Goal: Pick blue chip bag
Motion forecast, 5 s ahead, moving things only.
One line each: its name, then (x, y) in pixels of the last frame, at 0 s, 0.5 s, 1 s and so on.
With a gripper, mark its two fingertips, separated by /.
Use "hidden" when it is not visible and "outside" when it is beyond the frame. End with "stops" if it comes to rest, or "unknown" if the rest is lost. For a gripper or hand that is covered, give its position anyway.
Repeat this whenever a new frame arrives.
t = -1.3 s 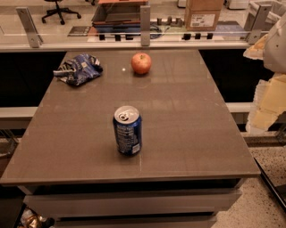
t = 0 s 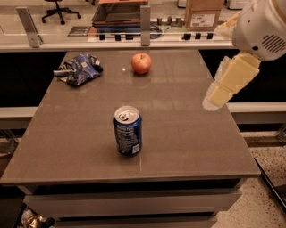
robot gripper with yellow fingers: (209, 106)/(216, 31) (177, 98)/(192, 27) (150, 94)/(170, 30) (137, 90)/(156, 33) (123, 87)/(142, 35) (122, 85)/(141, 32) (118, 80)/(136, 27) (98, 78)/(113, 28) (83, 79)/(96, 32) (74, 83)/(86, 38) (73, 86)/(86, 45)

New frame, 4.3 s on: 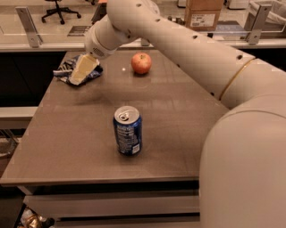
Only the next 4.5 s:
blue chip bag: (79, 69) (79, 69) (78, 69) (76, 68) (72, 66) (69, 65) (68, 65) (66, 63) (64, 54) (65, 43)
robot gripper with yellow fingers: (74, 81)/(87, 36) (74, 85)/(86, 43) (75, 86)/(85, 49) (76, 83)/(83, 55) (76, 76)/(80, 59) (76, 72)/(78, 63) (76, 71)/(78, 64) (74, 66)/(76, 59) (73, 58)/(76, 49) (75, 48)/(78, 38)

